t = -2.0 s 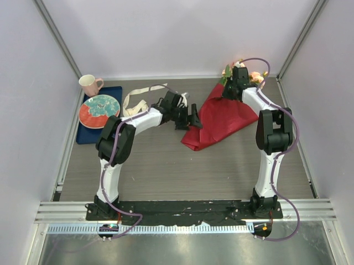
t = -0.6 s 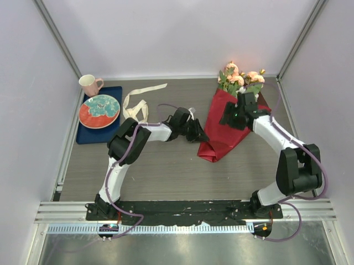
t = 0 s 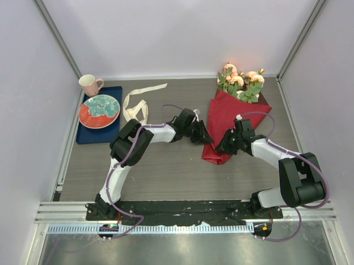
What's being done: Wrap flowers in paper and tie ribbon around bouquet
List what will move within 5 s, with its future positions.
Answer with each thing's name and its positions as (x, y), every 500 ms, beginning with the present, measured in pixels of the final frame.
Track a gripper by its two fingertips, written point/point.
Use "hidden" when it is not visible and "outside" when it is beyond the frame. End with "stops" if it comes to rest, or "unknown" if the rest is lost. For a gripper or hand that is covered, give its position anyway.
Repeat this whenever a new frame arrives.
robot's left gripper: (210, 143)/(213, 142) (212, 135)/(216, 133) (214, 137)/(215, 137) (215, 137)/(215, 137) (215, 136)/(215, 136) (217, 134)/(217, 134) (214, 134)/(219, 132) (225, 147)/(225, 147) (221, 150)/(221, 150) stops
robot's right gripper: (215, 149)/(217, 150) (216, 151)/(218, 152) (216, 150)/(220, 152) (223, 159)/(224, 159) (228, 160)/(229, 161) (238, 140)/(240, 142) (235, 143)/(236, 144) (234, 142)/(235, 144) (239, 142)/(239, 142) (251, 130)/(251, 130) (261, 118)/(261, 118)

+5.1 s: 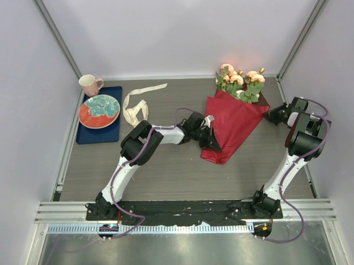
flower bouquet in red paper: (235, 113) (234, 113) (234, 113) (234, 113) (234, 113) (232, 113) (228, 107) (223, 100) (219, 93) stops
robot's left gripper: (221, 151)/(221, 151) (220, 151)/(221, 151) (215, 140)/(227, 138) (193, 135)/(205, 134) (188, 145)/(201, 143) (174, 143)/(186, 139) (153, 132)/(165, 125) (130, 135)/(142, 122) (131, 112)/(143, 102) (130, 122)/(141, 117) (136, 121)/(141, 119)
robot's right gripper: (264, 115)/(264, 115) (270, 107)/(271, 109) (256, 83)/(267, 90) (222, 114)/(234, 118) (227, 147)/(239, 155) (223, 147)/(230, 154) (200, 129)/(205, 135) (185, 105)/(191, 114) (190, 124)/(201, 131) (196, 132)/(209, 136) (200, 134)/(213, 138)

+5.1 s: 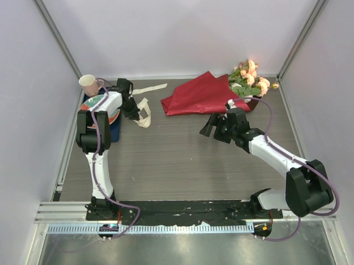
cream ribbon: (141, 105) (153, 115) (164, 121) (131, 137) (124, 148) (136, 149) (146, 150) (187, 143) (185, 143) (185, 152) (185, 154)
robot's left gripper: (140, 119)/(140, 119) (175, 98)/(175, 98) (176, 113)/(176, 113) (82, 117)/(82, 117) (104, 133)/(104, 133) (111, 139)/(111, 139) (99, 133)/(99, 133) (95, 127)/(95, 127) (95, 142)/(95, 142) (94, 143)/(105, 131) (148, 97)/(162, 93)
robot's right gripper: (201, 133)/(214, 137) (209, 137)/(224, 141) (202, 141)/(214, 145) (173, 127)/(186, 129) (140, 125)/(154, 122) (147, 122)/(149, 121) (199, 121)/(199, 121) (284, 133)/(284, 133) (268, 140)/(268, 140) (258, 132)/(269, 139) (235, 109)/(248, 119)

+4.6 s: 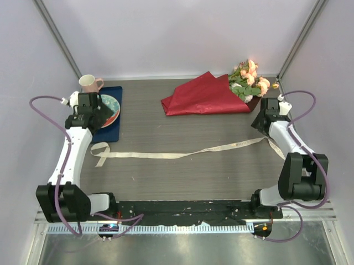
flower bouquet in red paper: (219, 93) (219, 93) (219, 93) (218, 92) (223, 98) (228, 102) (225, 108) (214, 120) (203, 131) (198, 136) (196, 139)
cream ribbon: (185, 154) (185, 154) (185, 154) (185, 154) (185, 154) (185, 154) (185, 155) (185, 159) (183, 162) (186, 155) (189, 149)
robot's left gripper: (97, 128)/(109, 114) (157, 95)/(170, 92) (163, 95)/(175, 94) (172, 100)/(174, 99) (183, 117)/(183, 117) (192, 123)/(192, 123) (187, 120)/(192, 116) (167, 139)/(172, 136) (161, 161)/(164, 159) (165, 156)/(166, 155) (158, 147)/(162, 143)
robot's right gripper: (259, 128)/(272, 136) (217, 112)/(227, 121) (199, 109)/(205, 118) (200, 111)/(205, 121) (206, 110)/(211, 121) (219, 112)/(221, 118) (221, 120)/(221, 120) (213, 134)/(214, 135) (208, 139)/(209, 139) (204, 150)/(204, 150) (203, 151)/(203, 152)

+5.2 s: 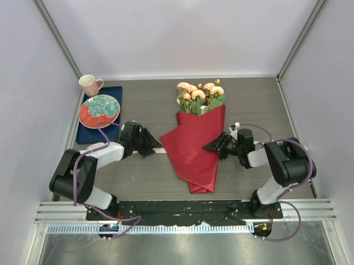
flower bouquet in red paper: (196, 138) (199, 138) (202, 137) stops
cream ribbon: (189, 150) (191, 150) (192, 149) (194, 149) (194, 149) (194, 149) (194, 149) (194, 149) (194, 149) (190, 148) (180, 148)
robot's left gripper: (154, 151)/(161, 145) (162, 160)/(173, 153) (176, 154)/(179, 152) (186, 142)/(186, 142) (177, 140)/(182, 138) (157, 149)/(168, 140) (115, 160)/(127, 144) (116, 163)/(128, 147) (115, 158)/(125, 145) (121, 157)/(123, 153) (128, 156)/(128, 156)
robot's right gripper: (203, 147)/(206, 151) (215, 145)/(227, 150) (212, 155)/(221, 158) (196, 170)/(198, 170) (197, 171)/(198, 171) (236, 137)/(250, 149) (279, 152)/(286, 167) (282, 146)/(289, 162) (285, 155)/(286, 158) (274, 137)/(274, 137) (198, 124)/(198, 124)

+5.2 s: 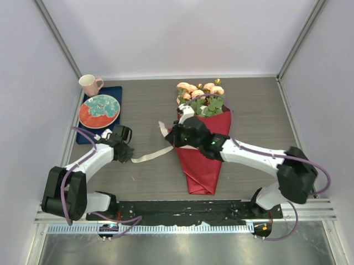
cream ribbon: (175, 147) (177, 149) (176, 151) (174, 153) (174, 153) (174, 153) (175, 149) (180, 148) (184, 150) stops
robot's left gripper: (130, 157)/(130, 157) (139, 153)/(139, 153) (167, 137)/(167, 137) (157, 151)/(170, 146) (104, 157)/(115, 144) (103, 159)/(113, 146) (110, 150)/(122, 141) (171, 133)/(181, 131) (192, 138)/(203, 139) (204, 144)/(215, 150) (208, 143)/(208, 143)
robot's right gripper: (167, 137)/(167, 137) (154, 143)/(155, 143) (178, 131)/(190, 130) (177, 145)/(190, 139) (135, 162)/(143, 150) (133, 158)/(134, 156) (146, 129)/(146, 129) (203, 120)/(203, 120) (211, 141)/(211, 141) (212, 140)/(212, 140) (209, 138)/(212, 140)

